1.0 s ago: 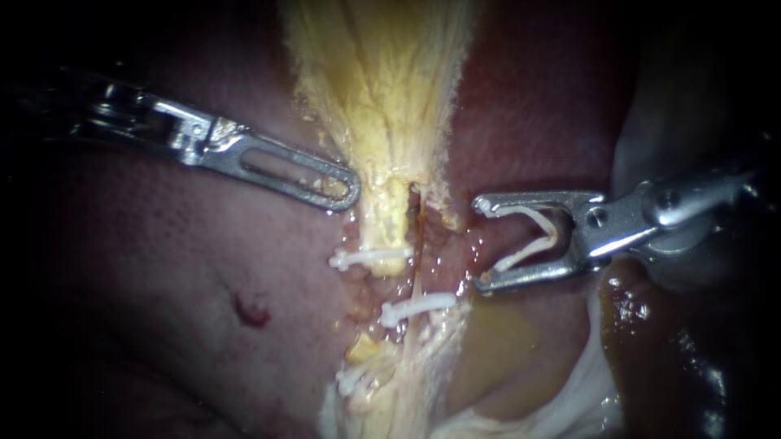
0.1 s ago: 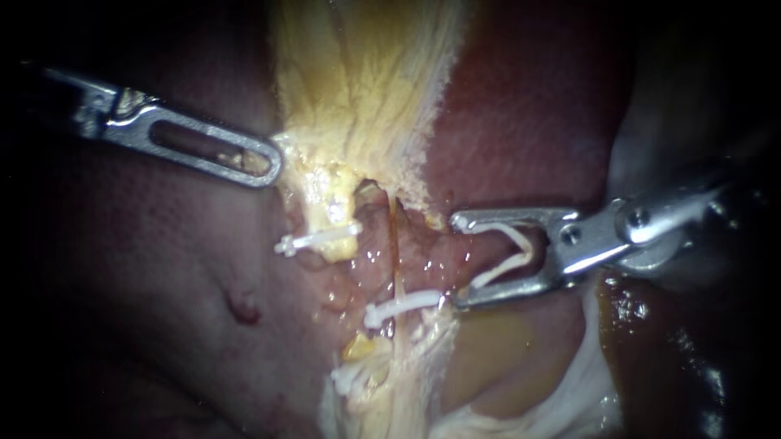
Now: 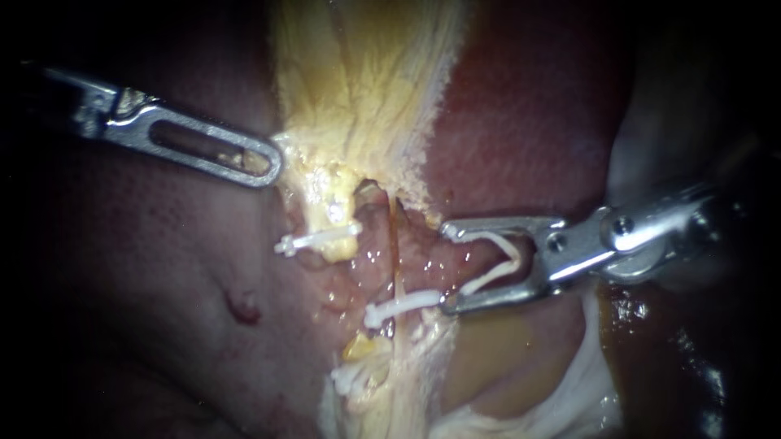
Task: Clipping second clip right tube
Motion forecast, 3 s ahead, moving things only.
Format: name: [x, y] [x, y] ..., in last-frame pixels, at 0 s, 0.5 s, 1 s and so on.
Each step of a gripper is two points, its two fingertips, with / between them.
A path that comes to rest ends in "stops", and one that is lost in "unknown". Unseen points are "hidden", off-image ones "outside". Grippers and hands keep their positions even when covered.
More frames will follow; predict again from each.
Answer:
white surgical clip: [484, 261] [449, 284] [412, 290] [408, 307] [404, 323] stops
right gripper: [441, 228]/[444, 306] [411, 256]/[412, 322] [377, 265]/[372, 329] [367, 284]/[371, 349] [356, 302]/[370, 370] [357, 311]/[368, 353] [359, 319]/[365, 337]

